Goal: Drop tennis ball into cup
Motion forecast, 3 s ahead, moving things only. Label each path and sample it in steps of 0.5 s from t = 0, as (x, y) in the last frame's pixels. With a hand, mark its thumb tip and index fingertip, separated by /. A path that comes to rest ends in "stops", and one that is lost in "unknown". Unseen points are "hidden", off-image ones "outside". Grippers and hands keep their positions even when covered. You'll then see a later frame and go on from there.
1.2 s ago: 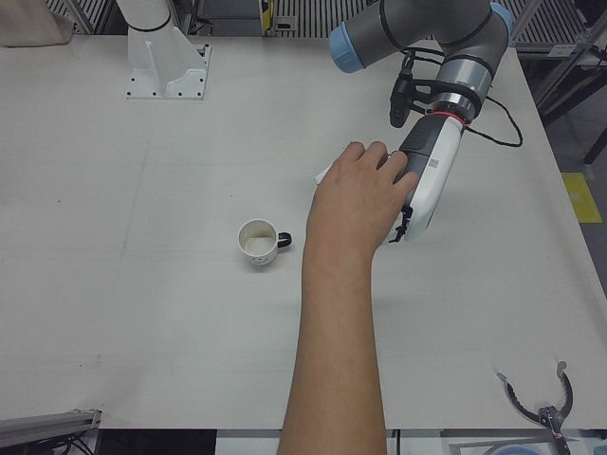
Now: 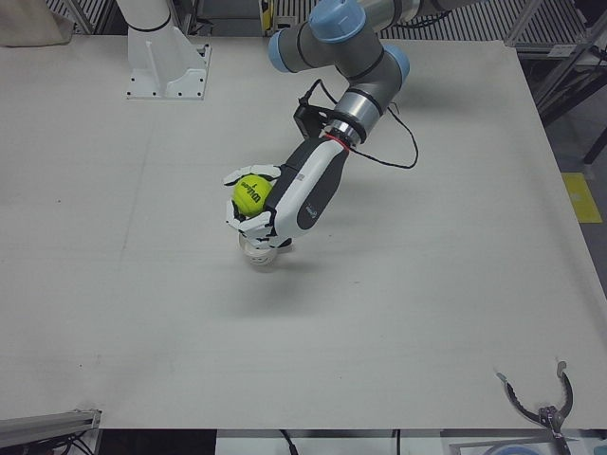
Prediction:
yellow tennis ball: (252, 195) (259, 201) (266, 206) (263, 222) (258, 239) (259, 241) (260, 244)
white five-fingered robot hand: (225, 183)/(230, 203) (233, 189)/(238, 208) (241, 195)/(246, 214) (245, 195)/(246, 233) (248, 194)/(245, 255) (304, 192)/(327, 263) (360, 190)/(410, 271)

